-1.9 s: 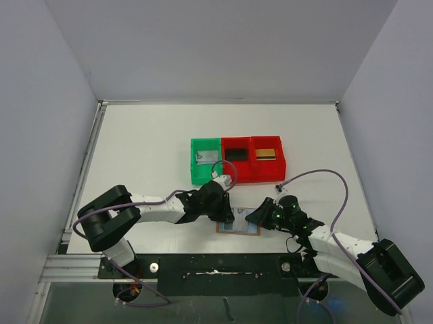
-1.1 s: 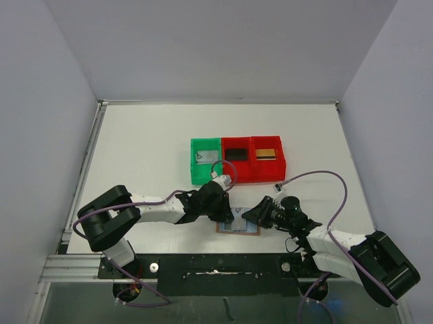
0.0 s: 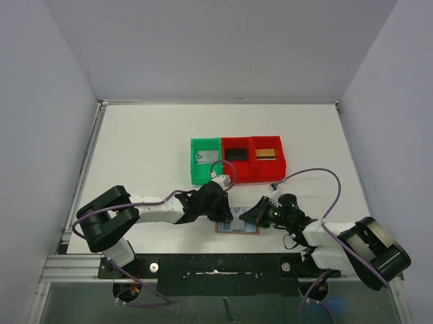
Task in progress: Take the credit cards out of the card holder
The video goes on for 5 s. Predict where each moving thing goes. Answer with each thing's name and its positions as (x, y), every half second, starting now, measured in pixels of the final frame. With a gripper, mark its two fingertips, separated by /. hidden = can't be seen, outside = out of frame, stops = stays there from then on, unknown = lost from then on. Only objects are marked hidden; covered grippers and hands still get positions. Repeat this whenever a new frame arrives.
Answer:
silver credit card: (237, 218) (240, 212) (243, 207) (231, 183) (218, 161) (200, 158) (201, 158) (203, 158) stops
robot's left gripper: (233, 218)/(233, 218) (223, 219)/(224, 219) (201, 195)/(211, 196) (146, 175)/(164, 171) (147, 178)/(165, 176) (140, 175)/(159, 171) (134, 173)/(152, 168) (132, 175)/(150, 168) (134, 173)/(153, 169) stops
robot's right gripper: (240, 218)/(240, 218) (247, 214)/(247, 214) (245, 206)/(245, 206) (234, 192)/(234, 192) (220, 166)/(220, 166) (208, 163)/(208, 163) (208, 154)/(208, 154) stops

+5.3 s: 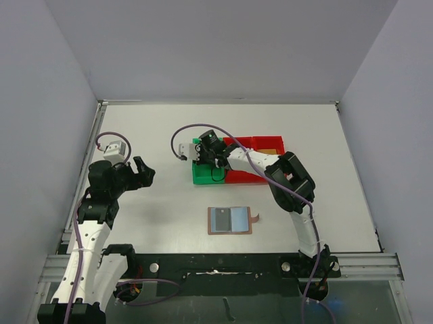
robot's left gripper: (136, 173)/(154, 171) (136, 173)/(154, 171) (137, 172)/(152, 171) (137, 172)/(153, 171) (131, 171)/(148, 169) (128, 172)/(146, 168) (128, 172)/(145, 168) (127, 172)/(145, 168) (126, 172)/(144, 168) (137, 172)/(153, 169) (179, 184)/(190, 183)
robot's right gripper: (207, 156)/(208, 152) (206, 160)/(208, 149) (205, 157)/(209, 143) (210, 143)/(231, 129) (237, 156)/(258, 158) (221, 205)/(239, 207) (223, 213)/(235, 214) (221, 215)/(231, 215) (222, 215)/(225, 215) (224, 214)/(225, 214) (226, 213)/(226, 213)

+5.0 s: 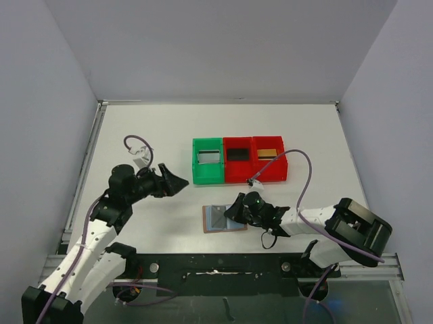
black credit card: (219, 217) (223, 217) (224, 217) (224, 217) (224, 217) (225, 216) (225, 216) (226, 216) (227, 215) (233, 213) (236, 214)
robot's left gripper: (176, 182)/(188, 182) (197, 204)/(208, 204) (209, 210)/(215, 209) (214, 215)/(220, 214) (217, 216)/(222, 216) (221, 216)/(223, 216) (221, 217)/(223, 216) (222, 219)/(224, 218) (228, 222)/(232, 222) (235, 222)/(241, 222) (232, 220)/(240, 221)
robot's right gripper: (226, 213)/(226, 213) (230, 214)/(230, 214) (232, 213)/(232, 213) (232, 213)/(232, 213) (232, 213)/(232, 213) (232, 212)/(232, 212) (230, 205)/(235, 206) (238, 207)/(248, 213) (238, 202)/(252, 209) (241, 202)/(256, 209) (242, 197)/(255, 205)

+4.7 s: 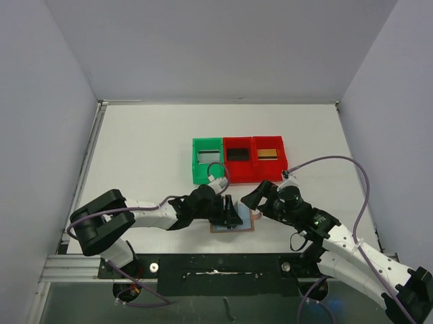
robot's left gripper: (235, 222)/(242, 222) (229, 219)/(238, 219) (217, 208)/(229, 205) (212, 209)/(223, 206) (218, 213)/(227, 211) (225, 215)/(233, 213) (232, 215)/(240, 213) (229, 217)/(237, 215) (233, 219)/(238, 218) (235, 220)/(237, 219) (235, 221)/(235, 221)
robot's right gripper: (242, 199)/(256, 207) (242, 198)/(256, 206) (247, 196)/(257, 206) (243, 205)/(255, 214) (240, 207)/(246, 210) (241, 215)/(246, 218) stops

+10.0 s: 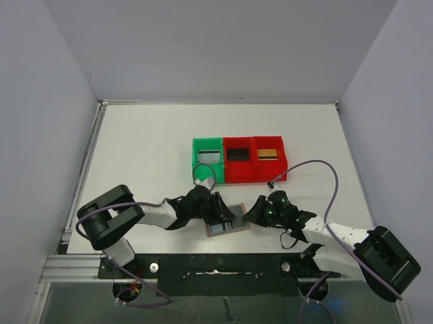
black credit card: (237, 217) (235, 217) (234, 219) (235, 220) (235, 221) (234, 220) (231, 220) stops
robot's left gripper: (231, 219)/(235, 218) (230, 220)/(231, 219) (228, 221)/(228, 221) (227, 220)/(227, 220) (227, 220)/(227, 220) (226, 220)/(231, 218) (227, 220)/(232, 218) (226, 221)/(229, 219) (225, 222)/(225, 222) stops

